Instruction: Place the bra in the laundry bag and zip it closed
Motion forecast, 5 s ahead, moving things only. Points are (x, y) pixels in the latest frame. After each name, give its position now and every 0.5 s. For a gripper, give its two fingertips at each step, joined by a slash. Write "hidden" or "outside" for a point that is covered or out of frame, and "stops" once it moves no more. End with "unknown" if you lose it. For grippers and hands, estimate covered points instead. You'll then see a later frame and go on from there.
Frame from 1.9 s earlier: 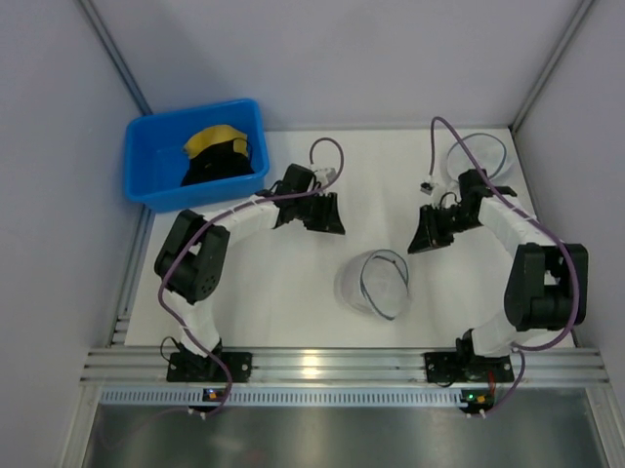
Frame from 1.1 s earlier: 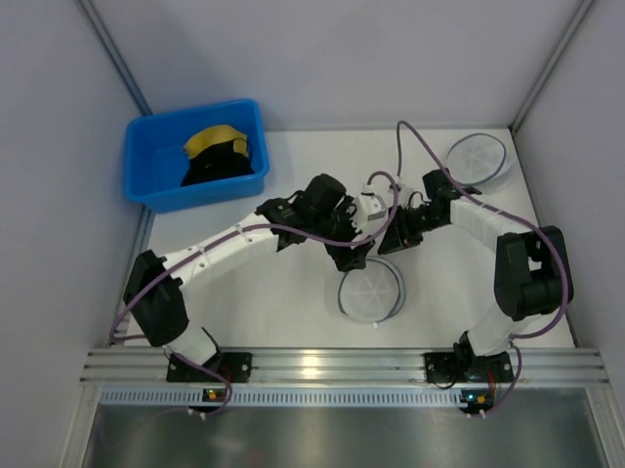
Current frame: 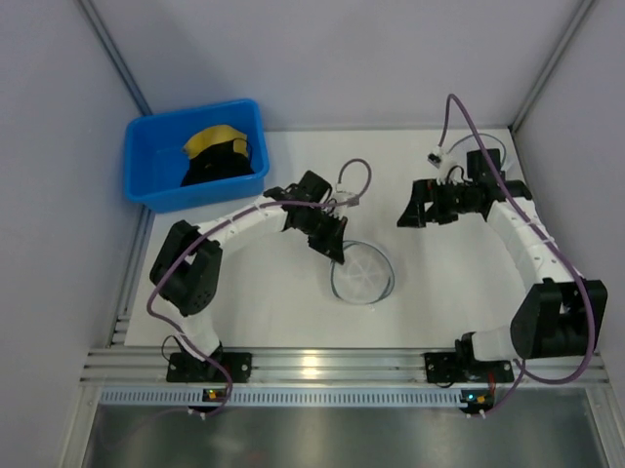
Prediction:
white mesh laundry bag: (361, 273) (354, 259) (355, 246) (354, 239) (352, 236) (354, 229) stops
robot's left gripper: (343, 262)/(343, 262) (331, 261)/(331, 261) (336, 243)/(336, 243) (337, 230)/(337, 230) (336, 231)/(336, 231) (326, 226)/(329, 221) (302, 212)/(316, 218) (339, 266)/(350, 277) (352, 253)/(366, 264) (359, 251)/(359, 251) (350, 255)/(350, 255)
robot's right gripper: (397, 224)/(420, 220) (389, 256)/(399, 259) (373, 256)/(385, 265) (368, 249)/(380, 263) (365, 243)/(375, 255) (367, 242)/(367, 242) (367, 253)/(367, 254) (367, 248)/(367, 248) stops

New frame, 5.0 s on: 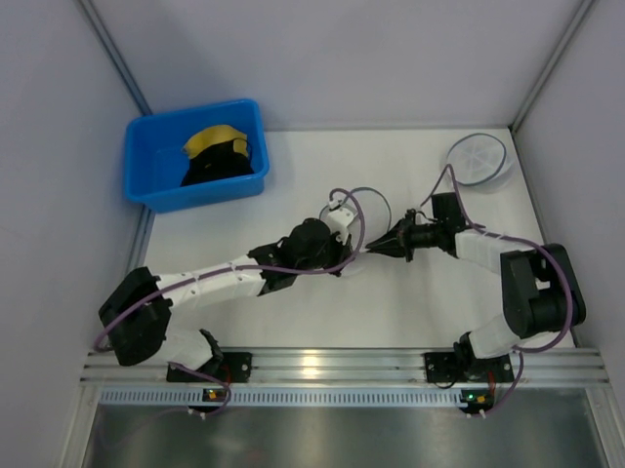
white mesh laundry bag: (355, 231) (353, 231) (347, 238) (345, 243) (344, 245) (342, 248) (337, 250) (342, 256) (344, 262) (353, 277) (342, 253)
robot's left gripper: (351, 255)/(351, 255) (329, 255)/(329, 255) (342, 266)/(342, 266) (342, 266)/(342, 266) (346, 264)/(346, 264) (334, 258)/(334, 258) (314, 254)/(314, 254) (333, 268)/(333, 268) (339, 272)/(339, 272) (316, 268)/(316, 268) (306, 235)/(306, 235)
robot's right gripper: (368, 248)/(369, 248) (379, 249)/(379, 250) (383, 190)/(402, 198) (385, 243)/(396, 220) (349, 271)/(351, 249) (350, 256)/(350, 256) (371, 248)/(373, 236) (357, 266)/(358, 239) (343, 267)/(343, 256) (354, 265)/(354, 264) (360, 223)/(360, 222)

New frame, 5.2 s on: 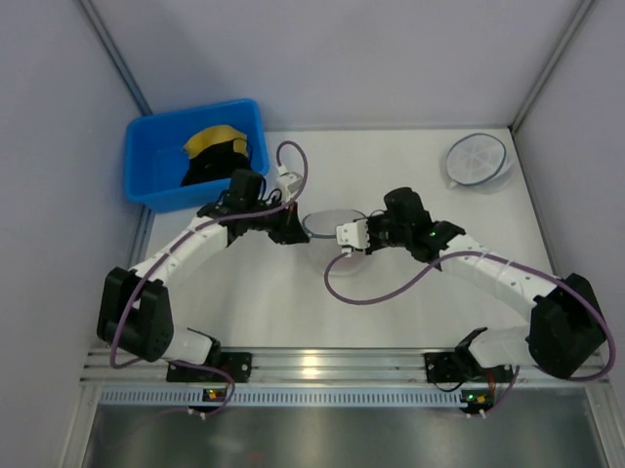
white mesh laundry bag: (338, 245) (343, 242) (349, 239) (347, 239) (341, 228) (346, 232) (346, 233) (344, 233) (354, 226) (383, 180) (403, 140)
robot's left gripper: (309, 239)/(309, 239) (324, 240)/(324, 240) (334, 234)/(334, 234) (317, 232)/(317, 232) (308, 227)/(308, 227) (336, 231)/(336, 231) (340, 232)/(340, 232) (319, 226)/(319, 226) (298, 217)/(317, 217) (278, 192)/(302, 194) (254, 178)/(280, 177)
robot's right gripper: (361, 230)/(360, 222) (345, 236)/(344, 207) (339, 234)/(338, 227) (343, 229)/(343, 228) (365, 227)/(364, 216) (353, 235)/(353, 210) (346, 235)/(345, 225) (348, 221)/(348, 221) (359, 214)/(359, 214) (389, 150)/(389, 150) (398, 145)/(398, 144)

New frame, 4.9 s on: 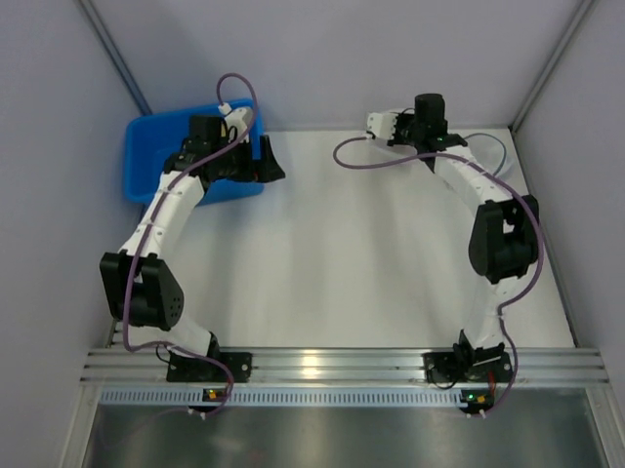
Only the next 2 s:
white mesh laundry bag: (403, 137) (402, 150) stops
robot's left gripper: (257, 175)/(284, 175) (254, 190)/(279, 189) (254, 179)/(279, 180) (260, 189)/(286, 194) unknown
robot's right gripper: (401, 123)/(401, 122) (390, 180)/(391, 157) (388, 164)/(404, 131) (380, 208)/(403, 182) unknown

